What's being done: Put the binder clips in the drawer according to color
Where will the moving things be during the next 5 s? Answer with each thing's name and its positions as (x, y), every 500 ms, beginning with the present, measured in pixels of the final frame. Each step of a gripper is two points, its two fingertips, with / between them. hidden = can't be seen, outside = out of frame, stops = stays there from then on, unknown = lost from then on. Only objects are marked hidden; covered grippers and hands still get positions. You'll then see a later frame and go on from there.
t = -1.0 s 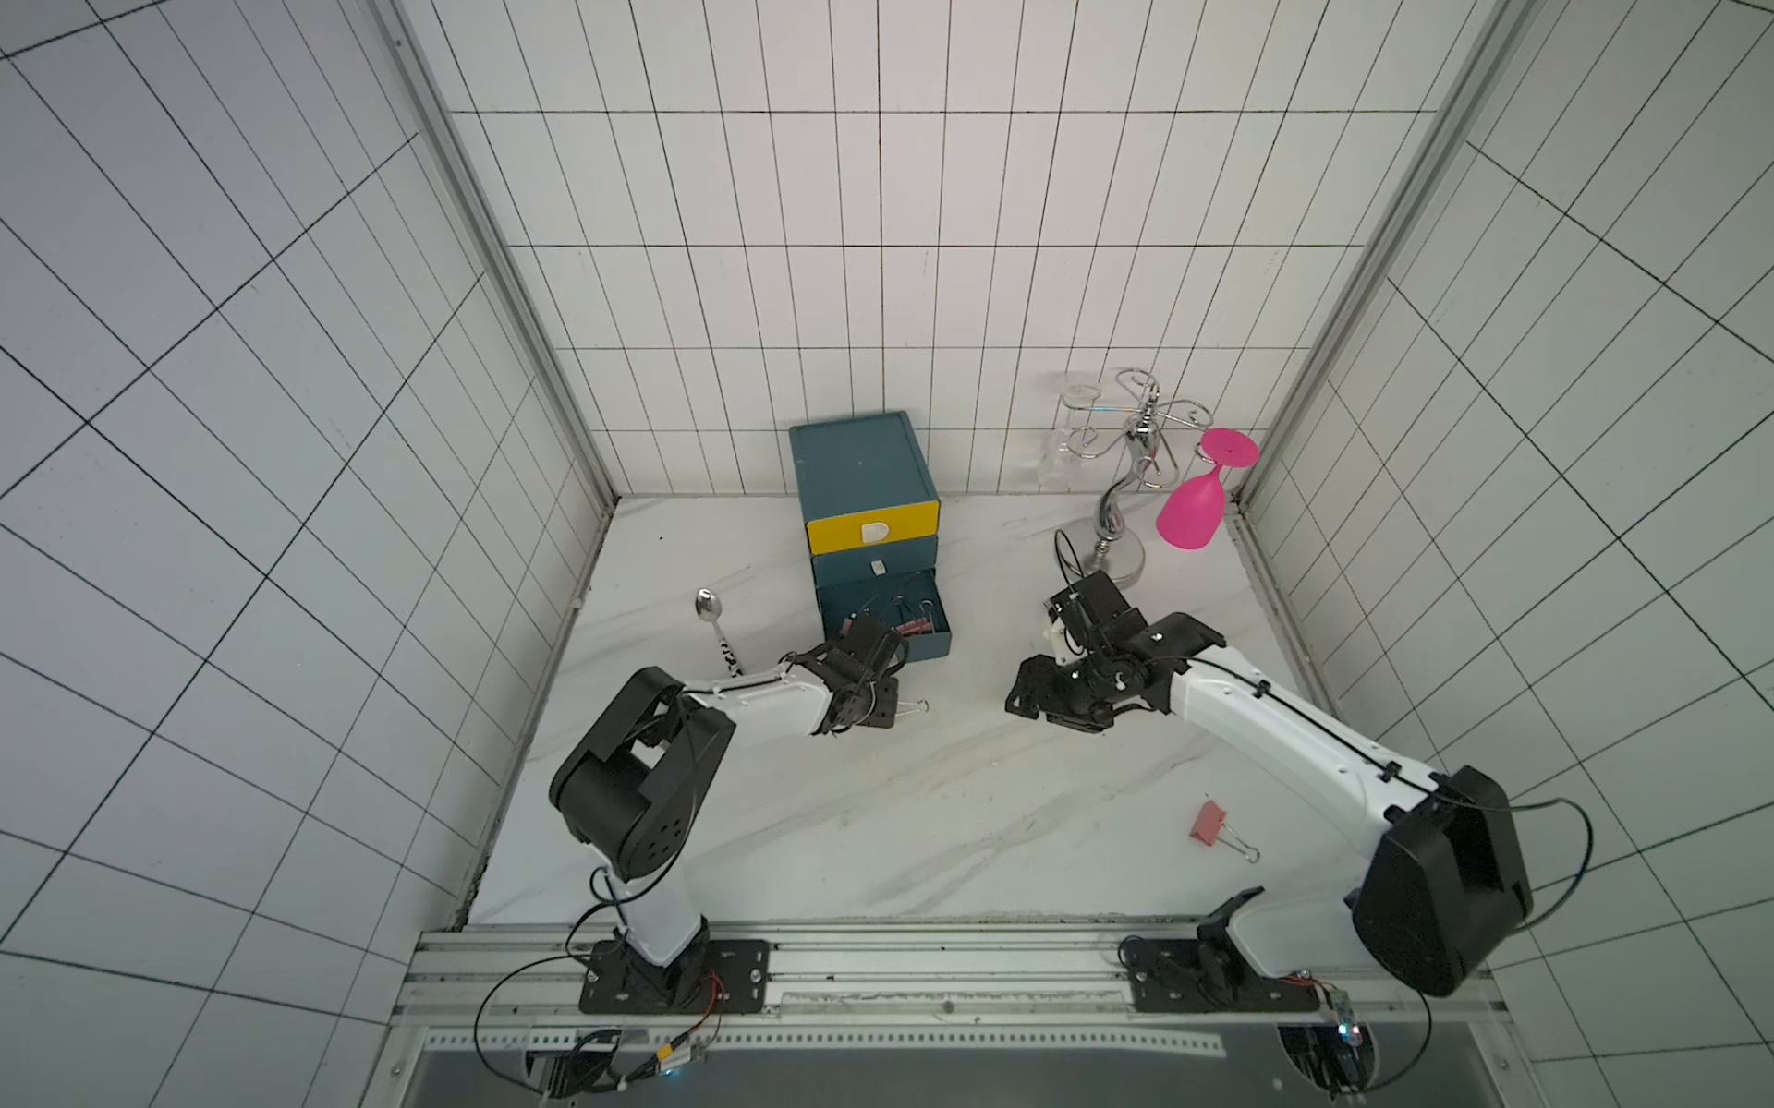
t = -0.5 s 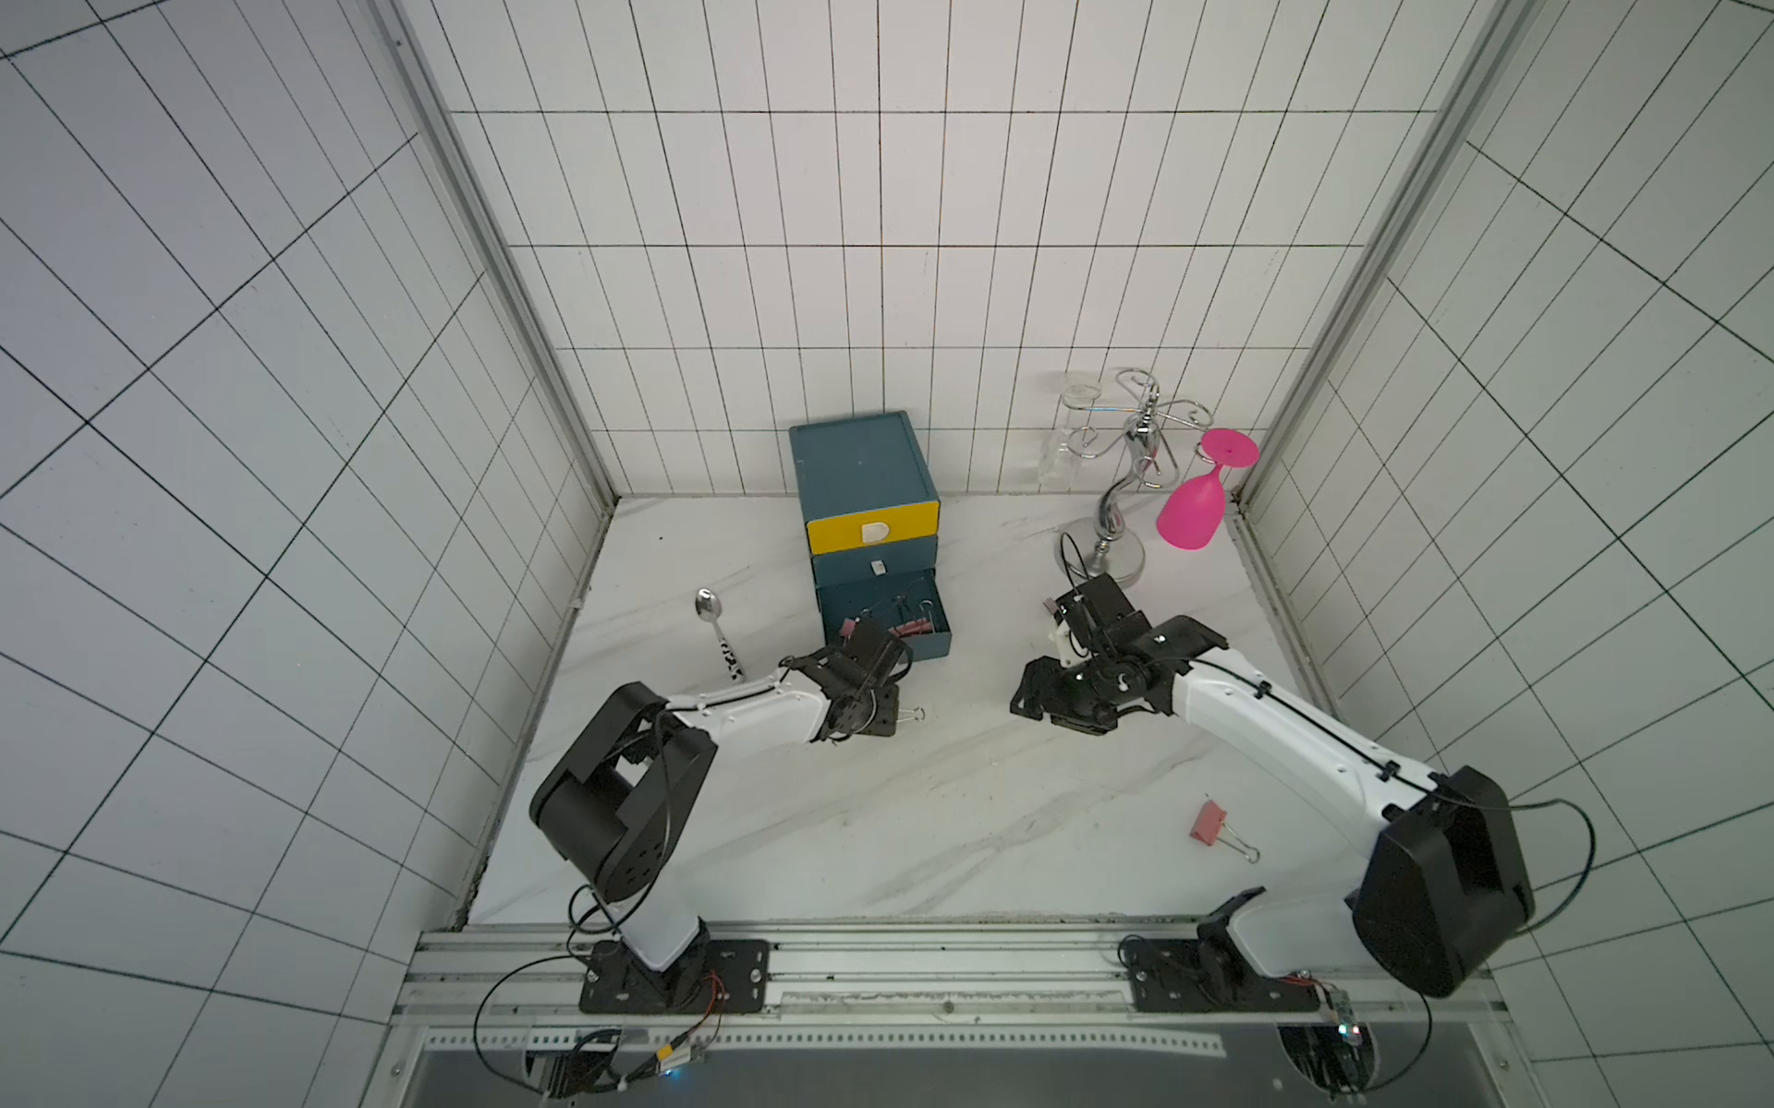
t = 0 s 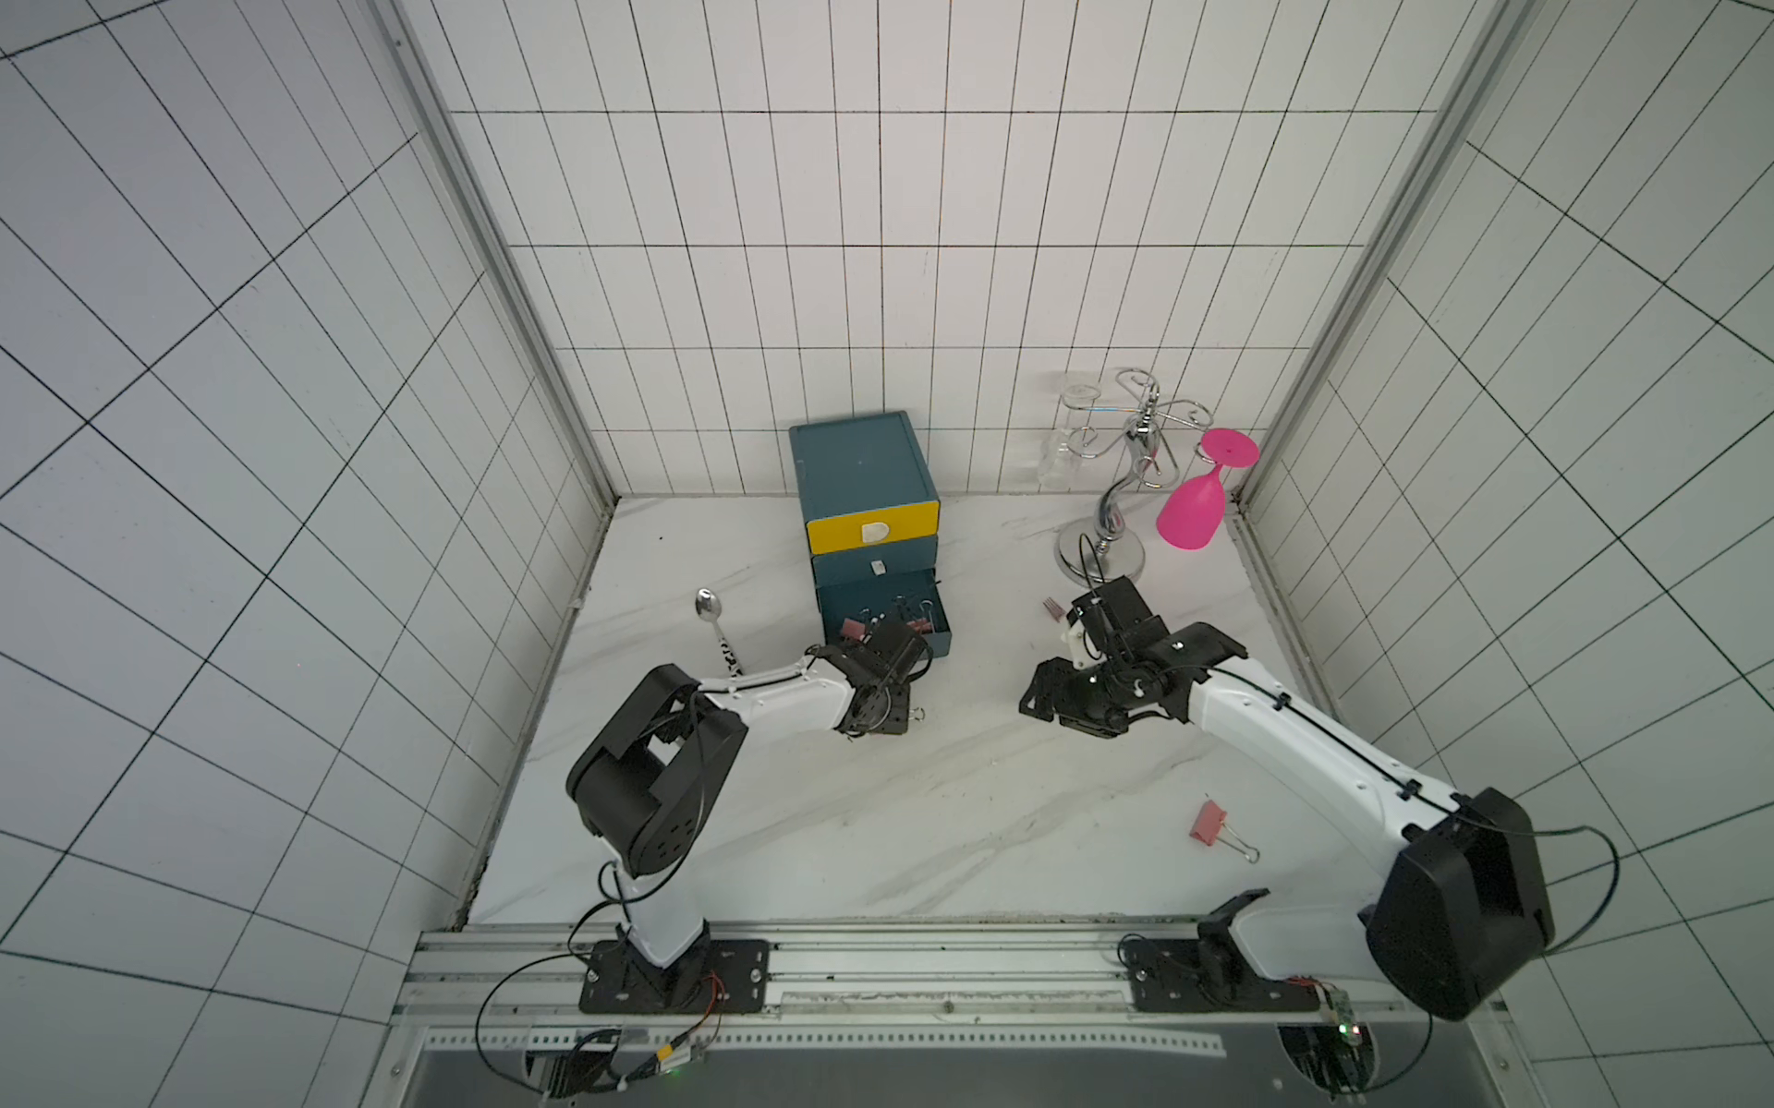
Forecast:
pink binder clip: (904, 712) (900, 716) (902, 685) (872, 601) (848, 597) (845, 596) (845, 596) (845, 596) hidden hidden hidden
teal drawer: (884, 620) (884, 620) (884, 620) (884, 620) (884, 620) (884, 620) (884, 620) (884, 620) (881, 606) (877, 588) (874, 574)
pink binder clip: (859, 632) (859, 632) hidden (859, 632) (859, 632) (859, 632) (859, 632) (859, 632) (857, 614) (853, 595) hidden
pink binder clip: (909, 626) (909, 626) hidden (909, 626) (909, 626) (909, 626) (909, 626) (909, 626) (907, 608) (905, 588) hidden
robot's left gripper: (865, 711)/(893, 713) (871, 713)/(887, 714) (869, 685)/(885, 686) (836, 579)/(859, 576) (830, 578)/(865, 571) (762, 619)/(784, 599) (805, 684)/(805, 683) (821, 682)/(822, 682) (829, 649)/(830, 649) (836, 629)/(836, 629) (839, 606)/(839, 605)
robot's right gripper: (1021, 708)/(1058, 719) (1034, 707)/(1071, 720) (1043, 704)/(1079, 718) (1046, 704)/(1081, 718) (1044, 687)/(1082, 702) (1021, 618)/(1044, 629) (986, 632)/(987, 632) (954, 640)/(955, 641) (949, 611)/(950, 612) (944, 585)/(944, 586) (945, 592)/(946, 593)

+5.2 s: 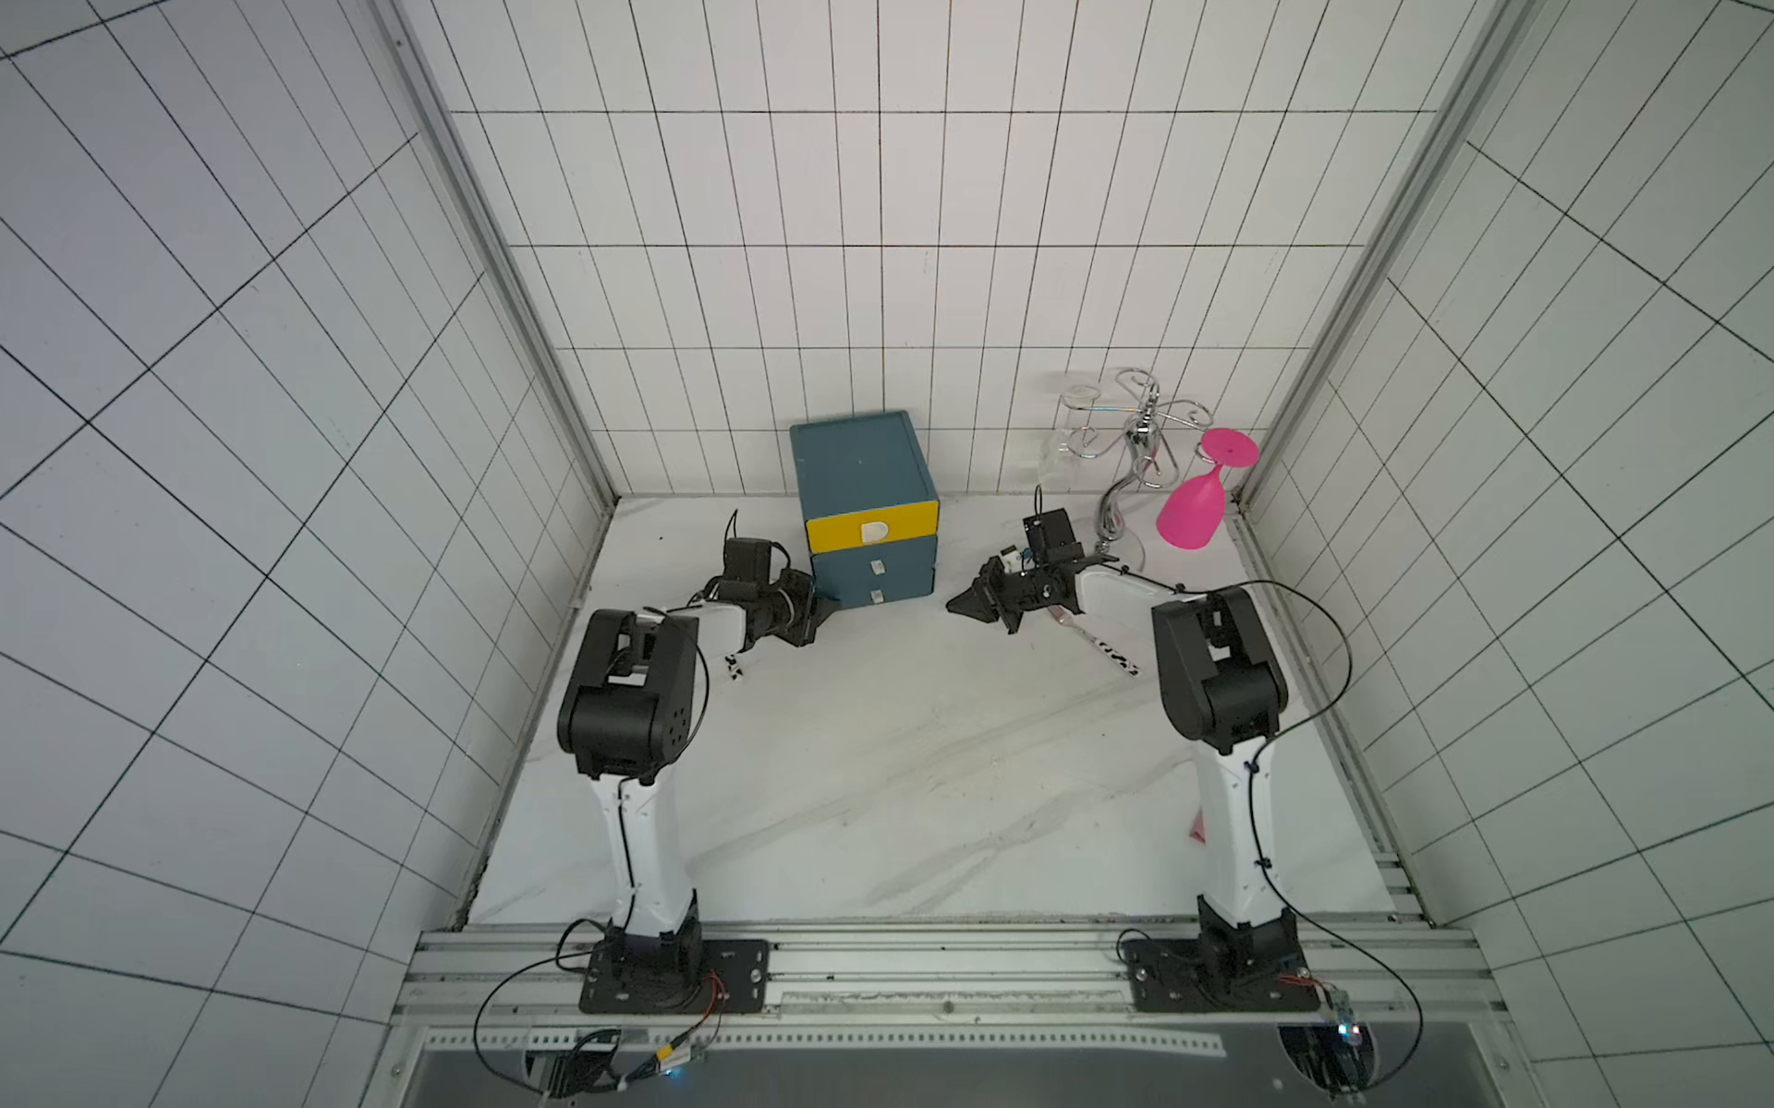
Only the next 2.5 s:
robot's left gripper: (838, 601)/(838, 601) (831, 623)/(835, 609) (735, 631)/(762, 605) (611, 637)/(684, 597) (634, 686)/(705, 661) (655, 655)/(720, 636)
robot's right gripper: (949, 604)/(949, 605) (1006, 646)/(1014, 652) (1149, 638)/(1193, 659) (1202, 616)/(1285, 642) (1202, 669)/(1279, 692) (1174, 654)/(1243, 671)

